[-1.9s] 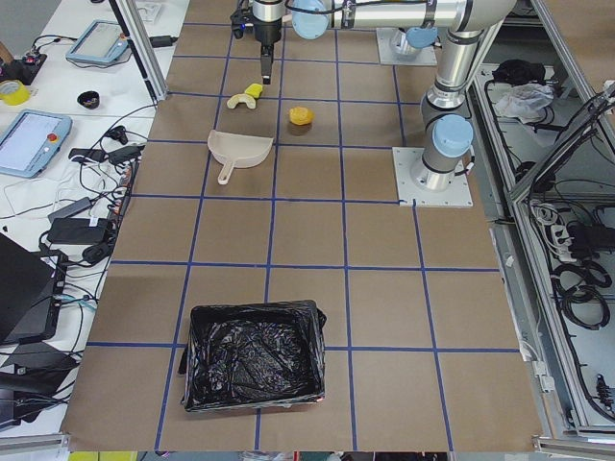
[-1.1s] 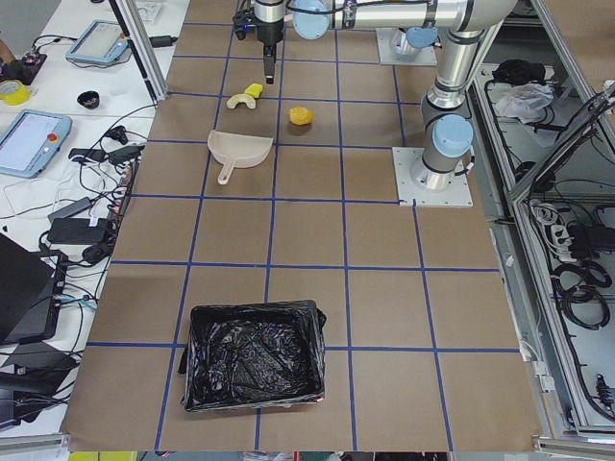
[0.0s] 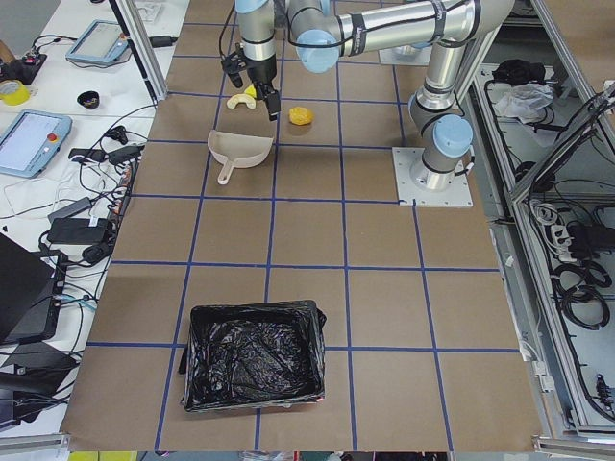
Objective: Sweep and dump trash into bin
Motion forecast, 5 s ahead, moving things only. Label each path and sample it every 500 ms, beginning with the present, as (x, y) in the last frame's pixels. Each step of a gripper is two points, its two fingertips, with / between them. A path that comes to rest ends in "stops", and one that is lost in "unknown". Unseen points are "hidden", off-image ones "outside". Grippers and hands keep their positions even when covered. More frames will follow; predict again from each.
robot's left gripper: (272, 121)/(260, 103) (257, 146)/(236, 132) (241, 160)/(214, 152) (230, 145)/(202, 141) (235, 152)/(209, 151) (238, 170)/(217, 171) (244, 172)/(223, 175) (238, 172)/(217, 173) (236, 172)/(218, 173) (233, 167)/(224, 168) (228, 161)/(219, 161)
robot's right gripper: outside (294, 3)/outside (289, 3)/outside (288, 2)/outside (297, 8)/outside (300, 15)/(298, 3) (297, 17)/(295, 4) (297, 25)/(295, 13) (293, 27)/(291, 16) stops

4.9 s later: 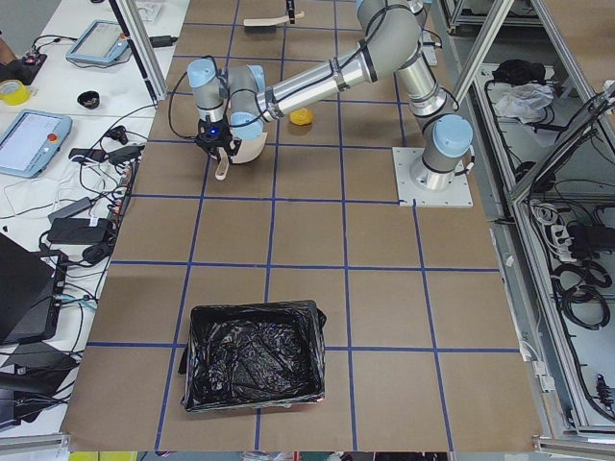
beige dustpan: (234, 147) (231, 137) (234, 132) (238, 127) (241, 122) (242, 121) (241, 125) (240, 125) (241, 123) (241, 120) (244, 115)
hand brush with dark bristles: (268, 22) (269, 23) (268, 23) (266, 24) (264, 25) (263, 31) (265, 42) (266, 58) (266, 76) (266, 94) (266, 98)
yellow sponge piece: hidden hidden hidden hidden (254, 90) (254, 90) (254, 90) (253, 94) (251, 101) (249, 107) (248, 107)
robot's left gripper: (230, 164)/(221, 164) (227, 155)/(218, 154) (225, 147)/(216, 147) (229, 140)/(220, 141) (241, 138)/(233, 139) (241, 136)/(233, 137) (241, 138)/(232, 140) (241, 139)/(232, 140) (242, 135)/(234, 136) (244, 131)/(235, 132) (244, 130)/(236, 131)
robot's right gripper: (292, 24)/(292, 19) (293, 23)/(292, 20) (292, 23)/(292, 19) (288, 19)/(288, 16) (288, 27)/(288, 25) (287, 33)/(287, 31) (287, 42)/(287, 39) (286, 61)/(286, 58) (286, 83)/(287, 79) (287, 101)/(288, 97) (288, 110)/(289, 106)

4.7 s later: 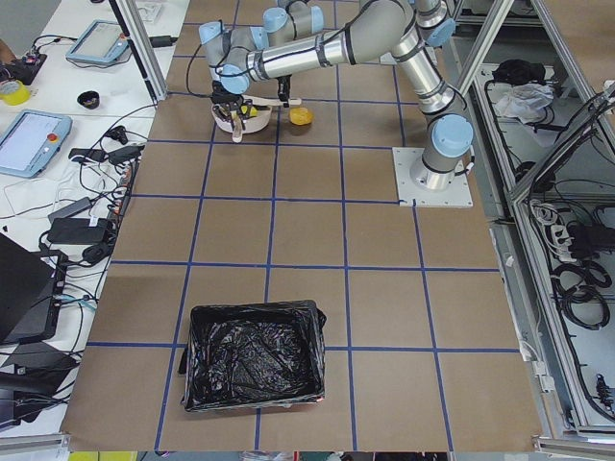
beige dustpan: (241, 119) (246, 111) (251, 104) (253, 103) (255, 101) (258, 99) (260, 97) (261, 96) (263, 96) (264, 97) (266, 106)
hand brush with dark bristles: (266, 103) (265, 94) (264, 86) hidden hidden hidden hidden hidden hidden hidden hidden
yellow sponge piece: (248, 110) (248, 105) (249, 100) (249, 99) hidden hidden hidden hidden hidden (267, 87) hidden
robot's left gripper: (244, 130)/(235, 132) (245, 127)/(236, 128) (243, 119)/(235, 119) (243, 119)/(235, 119) (248, 124)/(240, 123) (249, 122)/(241, 122) (249, 117)/(241, 116) (250, 116)/(242, 115) (251, 115)/(243, 114) (253, 116)/(245, 115) (252, 125)/(244, 123)
robot's right gripper: (287, 108)/(288, 104) (288, 107)/(289, 103) (284, 88)/(284, 84) (285, 65)/(286, 61) (287, 59)/(288, 55) (287, 61)/(288, 57) (293, 62)/(294, 57) (295, 64)/(297, 60) (295, 69)/(297, 66) (294, 67)/(297, 64) (302, 56)/(304, 52)

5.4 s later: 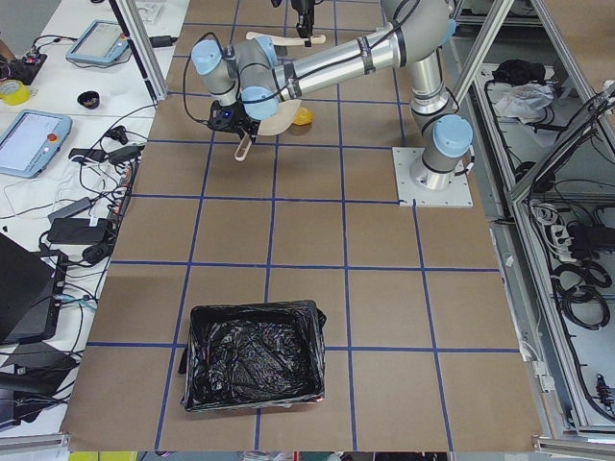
beige dustpan: (267, 117) (273, 154) (282, 162) (293, 153) (289, 144) (287, 142) (288, 146) (291, 151) (295, 158) (293, 160) (290, 162)
hand brush with dark bristles: (281, 42) (292, 64) (301, 86) (307, 106) (308, 115) (309, 118) (310, 117) (311, 116) (311, 113) (311, 116) (311, 119)
yellow sponge piece: hidden (278, 163) (282, 157) (289, 147) (287, 138) (286, 136) (287, 141) (290, 147) (293, 154) (290, 156) (287, 158)
pale curved bread piece: hidden (267, 171) (272, 164) (281, 152) hidden hidden hidden hidden hidden hidden hidden
orange-yellow potato-like lump: (301, 116) hidden hidden (301, 116) hidden hidden hidden hidden (303, 135) stops
robot's left gripper: (254, 141)/(245, 140) (276, 179)/(266, 181) (289, 184)/(279, 187) (294, 168)/(285, 171) (287, 155)/(277, 156) (287, 163)/(278, 164) (288, 168)/(279, 168) (292, 169)/(282, 170) (297, 179)/(287, 180) (294, 186)/(285, 186) (294, 191)/(284, 192)
robot's right gripper: (309, 47)/(310, 43) (321, 68)/(322, 64) (326, 86)/(326, 82) (333, 102)/(333, 98) (333, 119)/(333, 115) (329, 126)/(330, 122) (330, 123)/(331, 119) (335, 112)/(336, 108) (336, 112)/(336, 107) (335, 115)/(336, 110) (334, 119)/(335, 114)

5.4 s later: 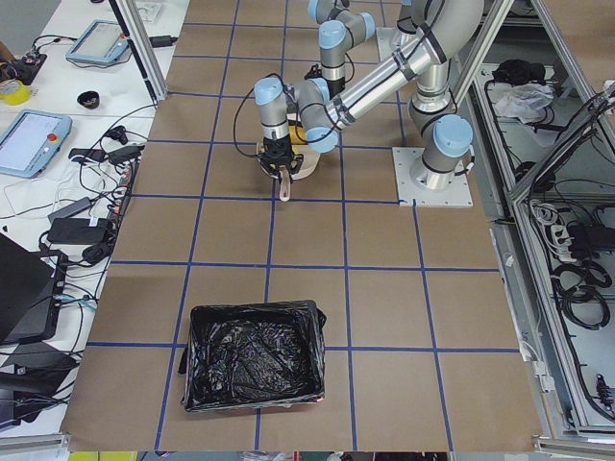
beige dustpan: (288, 163) (287, 155) (288, 150) (288, 151) (284, 175) (279, 198) (278, 224) (279, 251) (281, 285) (285, 323) (290, 336)
hand brush with dark bristles: (311, 122) (308, 131) (306, 124) (302, 111) (289, 88) (276, 65) (267, 44) (259, 24) (254, 14) stops
yellow sponge piece: (284, 159) (284, 158) (284, 151) (285, 151) (283, 176) (280, 201) (278, 228) (275, 255) (276, 290) (281, 331) (288, 345)
orange-yellow potato-like lump: (302, 135) (304, 149) (304, 147) (303, 148) (301, 173) (299, 197) (300, 224) (301, 253) (303, 287) (307, 325) (312, 338)
robot's left gripper: (291, 184)/(282, 184) (289, 175)/(280, 175) (288, 171)/(279, 171) (281, 165)/(272, 165) (275, 186)/(265, 186) (275, 223)/(264, 222) (281, 250)/(269, 249) (278, 286)/(264, 285) (273, 329)/(259, 327) (280, 371)/(266, 369) (291, 392)/(276, 391)
robot's right gripper: (335, 124)/(336, 120) (329, 136)/(330, 132) (325, 137)/(327, 132) (327, 113)/(328, 108) (323, 96)/(324, 91) (303, 69)/(304, 65) (289, 42)/(289, 38) (281, 21)/(281, 17) (279, 10)/(279, 7) (277, 12)/(277, 8) (280, 18)/(280, 14)

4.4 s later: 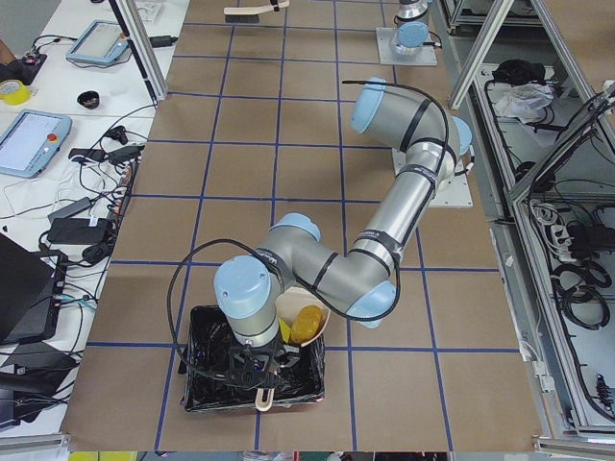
beige dustpan: (284, 322) (289, 335) (294, 348) (294, 355) (293, 360) (291, 371) (289, 369) stops
hand brush with dark bristles: (252, 12) (255, 16) (258, 20) (258, 21) stops
yellow sponge piece: (281, 329) (288, 344) (294, 358) (295, 365) (293, 371) (291, 382) hidden hidden hidden hidden hidden
orange-yellow potato-like lump: (307, 324) (312, 337) (317, 350) (318, 356) (318, 362) (315, 374) (312, 373) stops
robot's left gripper: (279, 368)/(265, 367) (290, 390)/(275, 390) (294, 399)/(278, 398) (292, 406)/(277, 405) (293, 411)/(277, 409) (289, 422)/(274, 420) (289, 423)/(274, 421) (281, 418)/(266, 416) stops
robot's right gripper: (277, 11)/(277, 8) (280, 17)/(280, 13) (282, 22)/(282, 18) (282, 22)/(282, 19) (282, 22)/(282, 19) (282, 22)/(282, 18) (283, 20)/(283, 16) stops

